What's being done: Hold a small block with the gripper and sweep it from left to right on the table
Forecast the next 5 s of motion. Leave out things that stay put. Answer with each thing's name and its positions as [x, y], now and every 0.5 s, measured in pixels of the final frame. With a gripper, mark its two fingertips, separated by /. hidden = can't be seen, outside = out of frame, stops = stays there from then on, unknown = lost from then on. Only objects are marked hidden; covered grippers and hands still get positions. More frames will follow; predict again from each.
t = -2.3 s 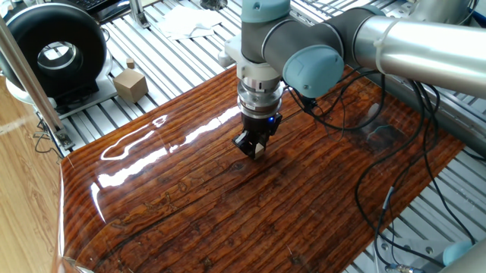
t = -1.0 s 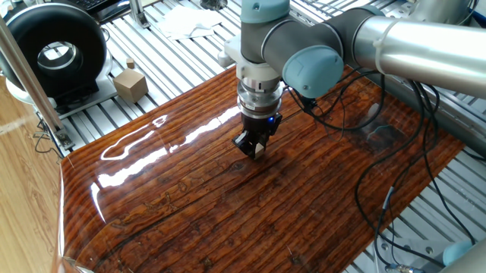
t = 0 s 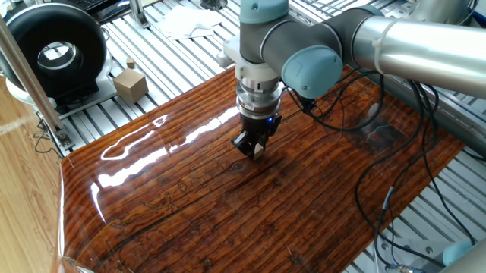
small wooden block: [257, 151] [257, 151] [256, 152] [255, 152] [255, 152] [254, 152] [252, 154] [251, 155] [250, 155] stops
gripper: [255, 152]/[256, 151] [255, 152]/[255, 152] [255, 152]/[255, 152] [254, 153]/[254, 152] [253, 153]/[253, 153] [252, 153]/[253, 153] [251, 154]/[251, 154] [249, 156]/[249, 156] [248, 157]/[249, 157] stops

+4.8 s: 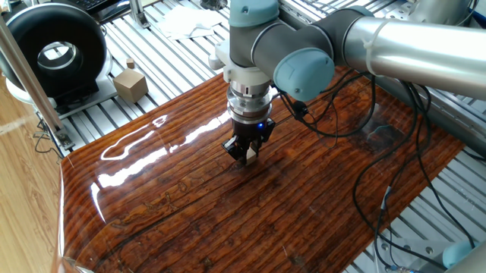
small wooden block: [249, 156] [246, 159] [246, 159] [245, 159] [245, 159] [245, 160] [245, 160] [244, 160] [243, 161] [241, 162] [233, 166]
gripper: [246, 158]/[247, 158] [245, 160]/[245, 159] [244, 161]/[244, 161] [242, 162]/[242, 162] [241, 163]/[241, 162] [239, 164]/[240, 164] [237, 165]/[237, 165] [237, 165]/[237, 165] [235, 166]/[236, 165] stops

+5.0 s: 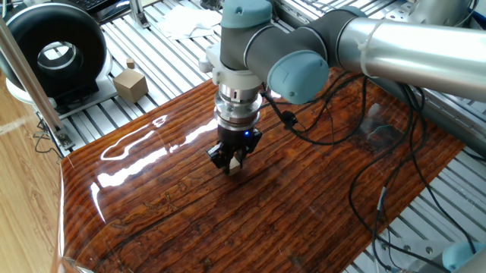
small wooden block: [233, 166] [219, 172] [216, 168] [213, 165] [231, 160] [234, 162] stops
gripper: [232, 167]/[232, 167] [219, 174]/[219, 173] [207, 176]/[207, 176] [219, 164]/[220, 163] [231, 160]/[231, 160] [233, 162]/[234, 162] stops

